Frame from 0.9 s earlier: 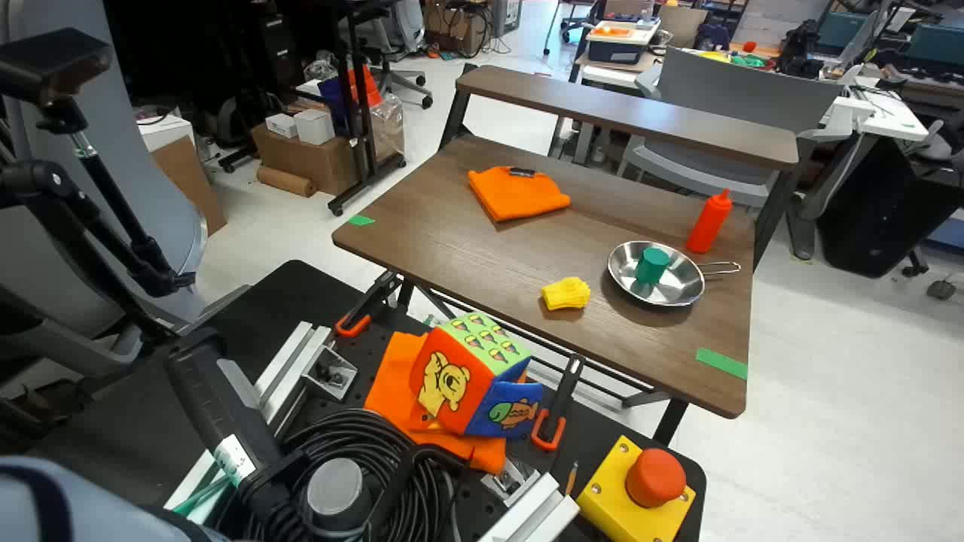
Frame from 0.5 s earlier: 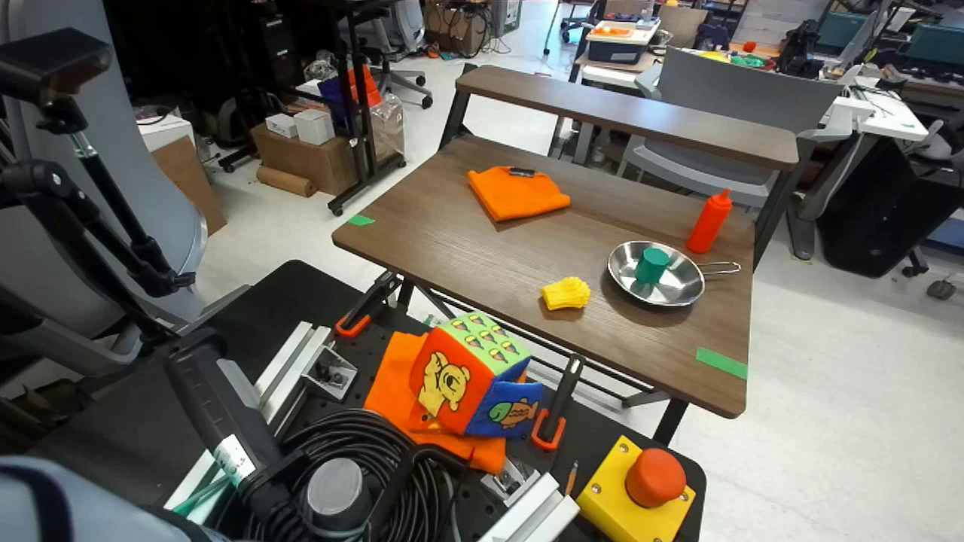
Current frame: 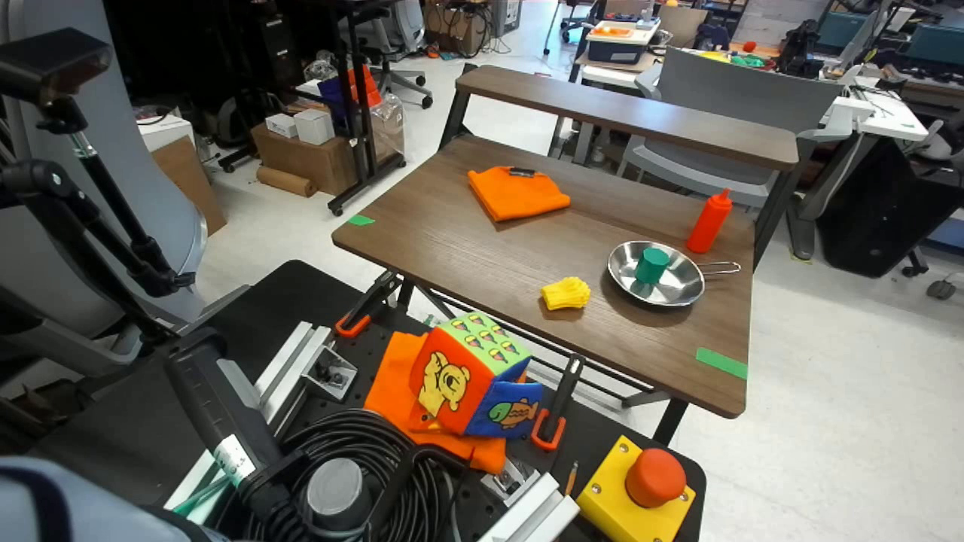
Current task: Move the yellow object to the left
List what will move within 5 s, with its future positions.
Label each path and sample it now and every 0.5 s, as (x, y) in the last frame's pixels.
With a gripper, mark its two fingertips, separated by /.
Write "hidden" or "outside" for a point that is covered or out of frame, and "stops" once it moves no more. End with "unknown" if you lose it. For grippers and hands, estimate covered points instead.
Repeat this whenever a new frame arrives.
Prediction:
yellow cloth: (566, 294) (566, 294) (566, 294) (566, 294) (566, 294) (566, 294) (566, 294) (560, 288) (557, 267) (543, 223) (495, 179)
black two-finger gripper: outside (517, 66)/(604, 105) (542, 142)/(618, 188) (546, 196)/(607, 246) (551, 227)/(604, 273) (548, 249)/(597, 289) (547, 270)/(589, 303) (551, 282)/(578, 304) (558, 270)/(575, 285) (543, 226)/(559, 240) (495, 181)/(512, 195)

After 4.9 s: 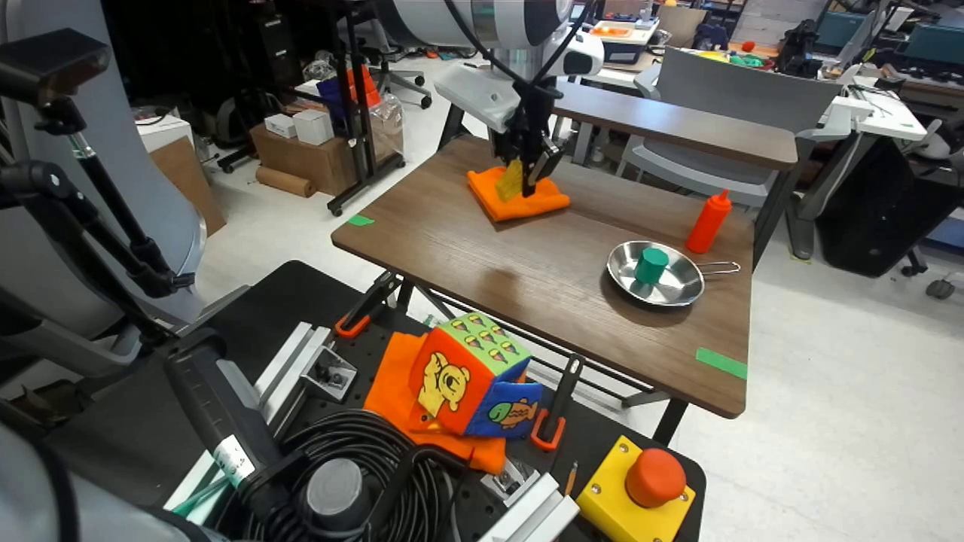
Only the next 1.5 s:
yellow cloth: (511, 179) (453, 178) (447, 190) (445, 203)
black two-finger gripper: (511, 182)/(527, 196) (453, 179)/(469, 192) (444, 189)/(467, 202) (439, 199)/(468, 213)

